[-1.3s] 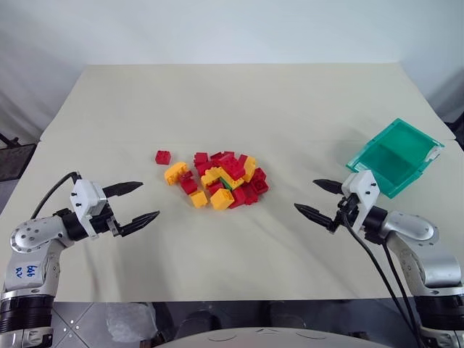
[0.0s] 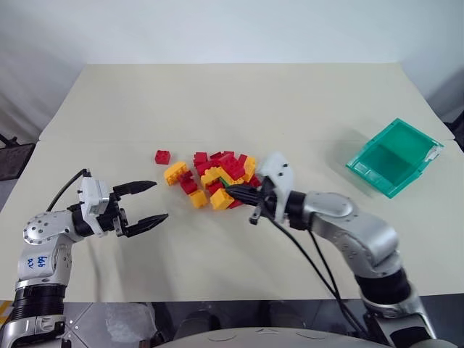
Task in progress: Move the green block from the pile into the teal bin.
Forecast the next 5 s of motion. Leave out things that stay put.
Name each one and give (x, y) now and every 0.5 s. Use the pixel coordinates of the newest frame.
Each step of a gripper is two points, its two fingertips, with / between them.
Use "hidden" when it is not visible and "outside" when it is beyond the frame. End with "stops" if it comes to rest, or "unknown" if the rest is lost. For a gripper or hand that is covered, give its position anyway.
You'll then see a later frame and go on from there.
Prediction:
green block: (226, 182) (223, 181) (223, 181) (222, 181) (223, 181) (222, 181) (219, 182) (221, 178) (232, 165) (242, 152) (314, 136)
red block: (231, 166) (233, 154) (243, 143) (245, 141) (246, 140) (246, 140) (243, 140) (242, 140) (244, 140) (246, 140) (253, 140)
small yellow block: (249, 164) hidden hidden (267, 156) (269, 156) (270, 156) (266, 156) (265, 156) (268, 156) (270, 156) (276, 157)
yellow square block: (222, 199) (216, 199) (215, 199) (214, 199) (213, 200) (212, 201) (206, 204) (203, 207) (203, 207) (202, 207) (207, 207)
left gripper: (157, 183)/(169, 215) (157, 176)/(168, 210) (158, 174)/(170, 207) (160, 172)/(171, 206) (160, 173)/(172, 206) (159, 177)/(172, 210) (159, 178)/(172, 211) (163, 176)/(176, 209) (173, 172)/(186, 207) (183, 169)/(196, 205) (215, 158)/(228, 193)
right gripper: (227, 187)/(225, 190) (218, 167)/(217, 169) (230, 152)/(229, 155) (246, 157)/(240, 178) (238, 165)/(227, 193) (225, 170)/(214, 195) (222, 174)/(213, 201) (225, 172)/(216, 199) (236, 162)/(227, 182) (246, 151)/(238, 165) (319, 136)/(309, 144)

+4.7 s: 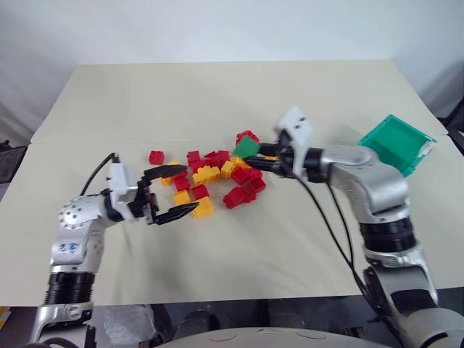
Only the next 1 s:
green block: (246, 147) (333, 139) (380, 149)
left gripper: (187, 167)/(199, 204) (223, 153)/(237, 187) (243, 141)/(260, 172)
right gripper: (251, 147)/(243, 159) (337, 139)/(329, 145) (383, 146)/(378, 149)

